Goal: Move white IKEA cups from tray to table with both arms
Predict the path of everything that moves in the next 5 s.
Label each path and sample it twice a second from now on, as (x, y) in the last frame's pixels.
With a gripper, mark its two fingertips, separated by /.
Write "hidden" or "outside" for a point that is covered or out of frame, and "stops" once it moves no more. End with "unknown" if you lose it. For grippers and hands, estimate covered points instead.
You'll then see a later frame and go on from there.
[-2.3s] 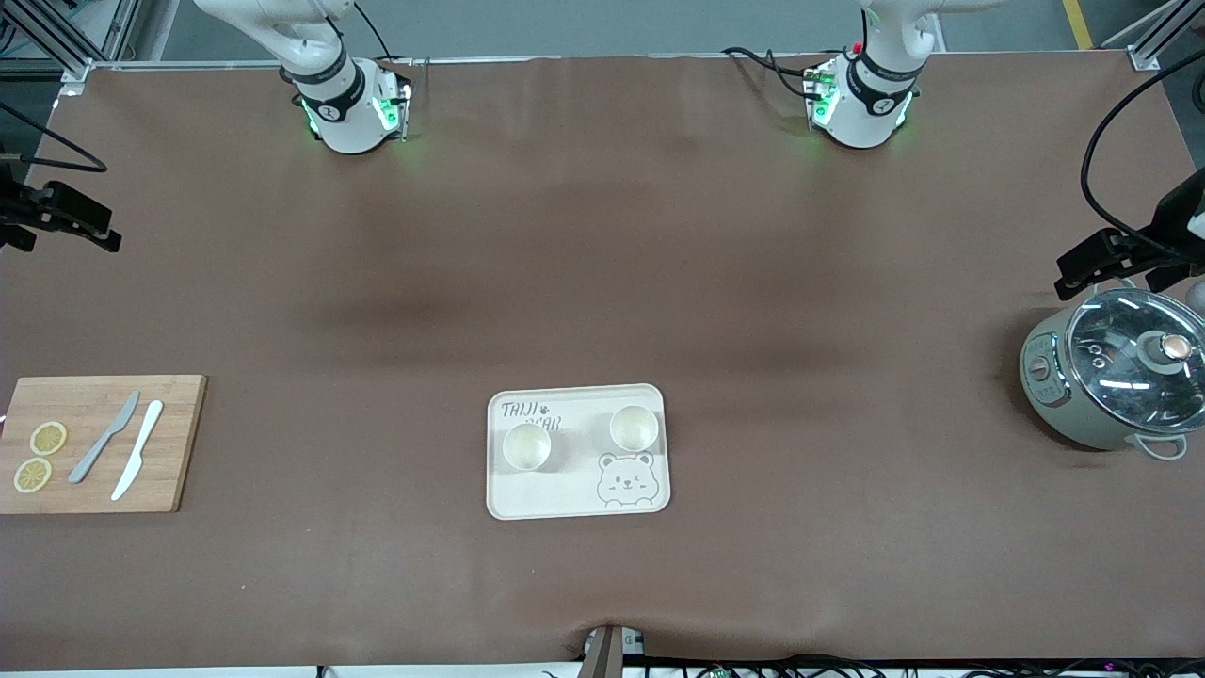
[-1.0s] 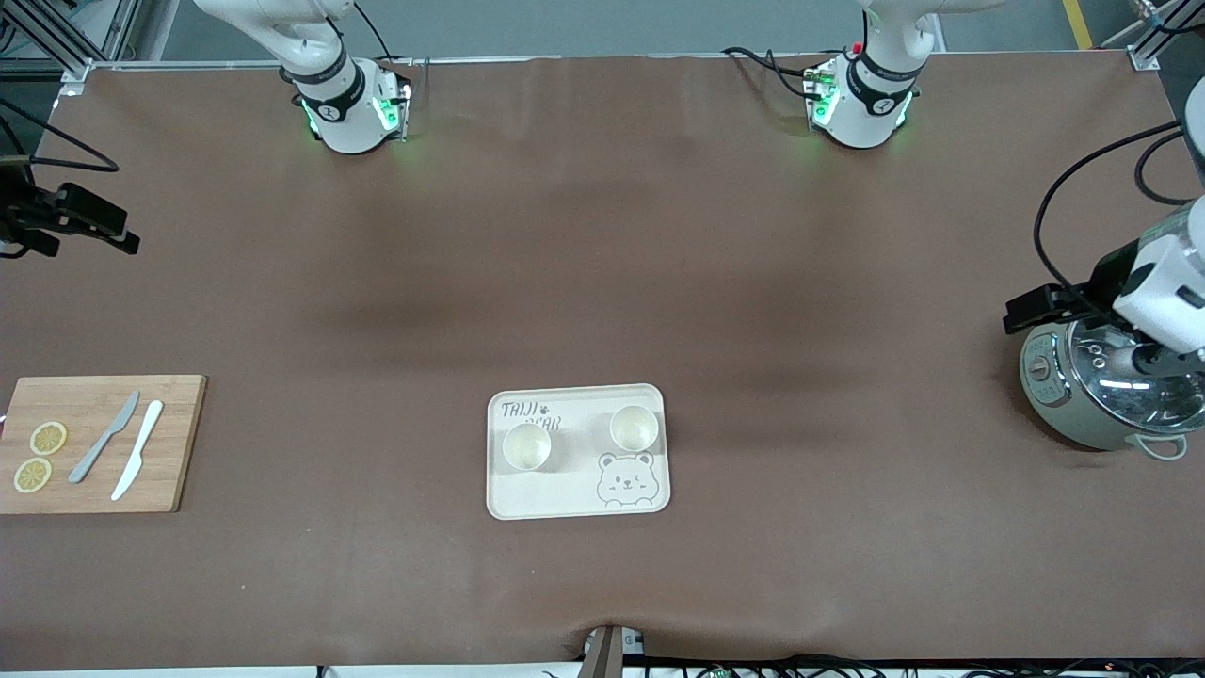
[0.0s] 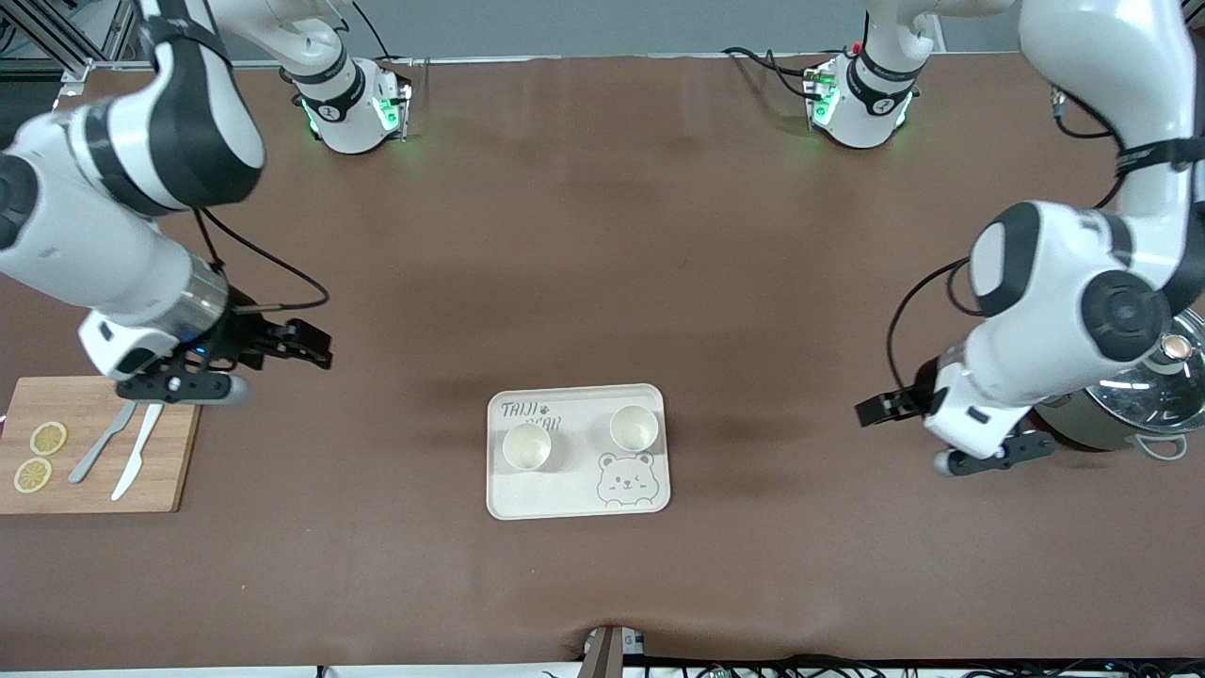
white cup: (527, 446) (527, 446) (527, 446) (527, 446) (527, 446) (527, 446) (527, 447) (526, 450) (522, 452) (508, 450) (428, 444)
white cup: (635, 428) (635, 428) (635, 428) (635, 428) (635, 428) (635, 428) (635, 434) (645, 451) (686, 465) (745, 474) (806, 486)
robot's left gripper: (861, 422)/(919, 408) (765, 453)/(817, 434) (706, 462)/(756, 441) (662, 457)/(710, 435) (631, 438)/(679, 418) (630, 438)/(674, 418) (645, 438)/(654, 433) (651, 443)/(653, 442) (698, 455)/(700, 454) (764, 464)/(765, 463) (830, 478)/(831, 477)
robot's right gripper: (266, 364)/(329, 364) (348, 407)/(406, 405) (409, 428)/(464, 425) (446, 440)/(500, 438) (469, 448)/(521, 447) (480, 456)/(530, 456) (487, 458)/(529, 457) (507, 459)/(512, 459) (509, 459)/(511, 459) (500, 455)/(503, 455) (418, 448)/(421, 448)

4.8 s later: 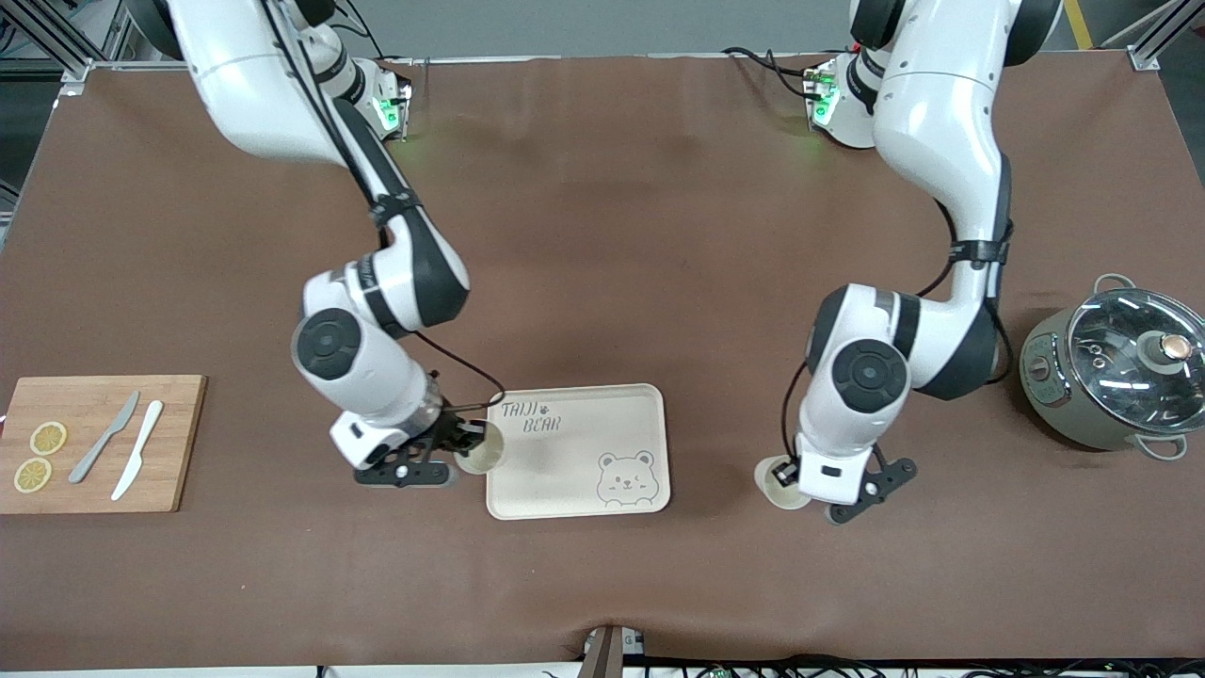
white cup: (478, 446) (351, 441) (250, 443) (255, 460) (268, 475) (282, 481) stops
white cup: (783, 482) (842, 492) (891, 496) (911, 512) stops
robot's left gripper: (801, 472)/(803, 471) (866, 483)/(867, 482) (912, 486)/(914, 485) (930, 501)/(931, 500) (932, 502)/(933, 500) (932, 502)/(935, 499) (920, 518)/(949, 492) (944, 528)/(985, 489) (969, 482)/(1020, 447) (1001, 405)/(1069, 389) (1030, 328)/(1109, 324)
robot's right gripper: (465, 452)/(468, 451) (324, 448)/(326, 448) (227, 454)/(229, 453) (234, 470)/(236, 469) (249, 486)/(252, 485) (266, 493)/(268, 492) (274, 495)/(276, 494) (265, 499)/(287, 489) (242, 507)/(292, 485) (224, 496)/(274, 470) (179, 455)/(234, 430)

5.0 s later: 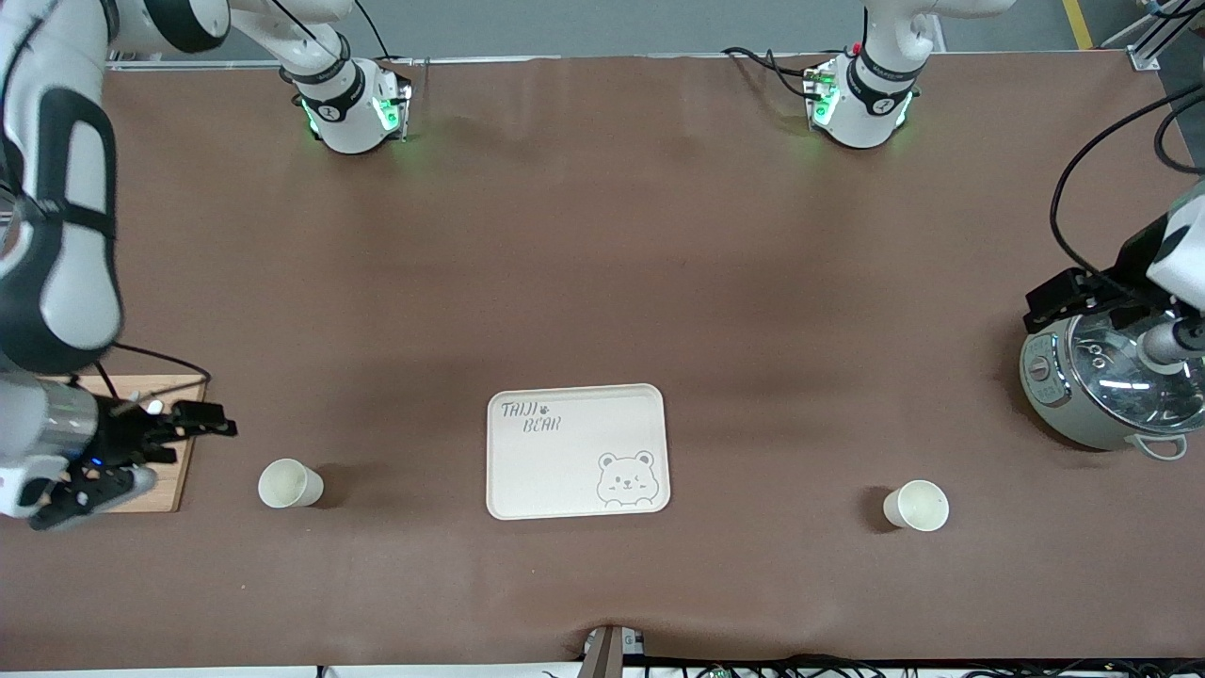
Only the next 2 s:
robot's left gripper: (1031, 327)/(1110, 323) (1056, 314)/(1140, 310) (1064, 301)/(1150, 297) stops
robot's right gripper: (176, 451)/(231, 427) (93, 332)/(160, 319) (55, 240)/(131, 234) (69, 240)/(143, 237) (68, 241)/(142, 239)

